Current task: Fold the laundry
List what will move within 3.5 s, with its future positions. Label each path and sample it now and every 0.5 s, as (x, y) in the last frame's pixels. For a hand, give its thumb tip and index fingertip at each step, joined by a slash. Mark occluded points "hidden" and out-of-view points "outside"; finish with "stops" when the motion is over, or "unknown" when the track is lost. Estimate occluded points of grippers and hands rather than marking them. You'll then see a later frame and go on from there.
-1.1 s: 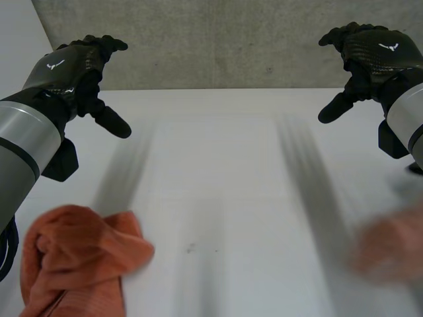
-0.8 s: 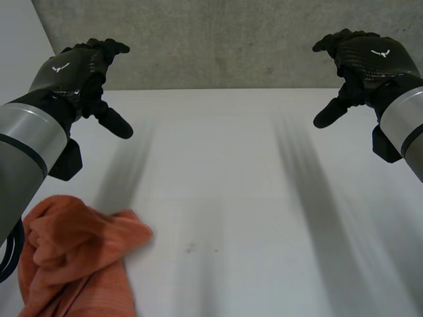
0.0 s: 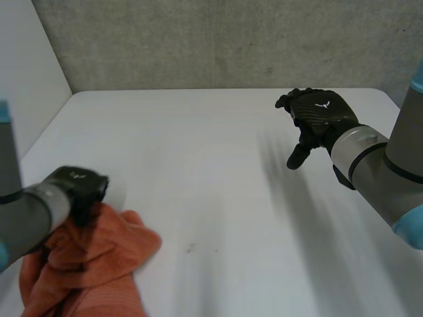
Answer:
orange towel: (87, 267) (214, 172) (212, 195) (212, 195) (202, 151) (224, 87) (225, 160) (225, 154)
left hand: (86, 223)/(104, 199) (223, 140)/(235, 102) (164, 157)/(176, 88) (176, 189)/(189, 164) (156, 99)/(163, 83) outside (127, 154)/(137, 143) (125, 110)/(135, 106)
right hand: (290, 166)/(276, 106) (323, 147)/(317, 89) (284, 185)/(268, 138) (280, 194)/(278, 179) (293, 110)/(288, 98) outside (295, 202)/(283, 162) (279, 207)/(272, 153)

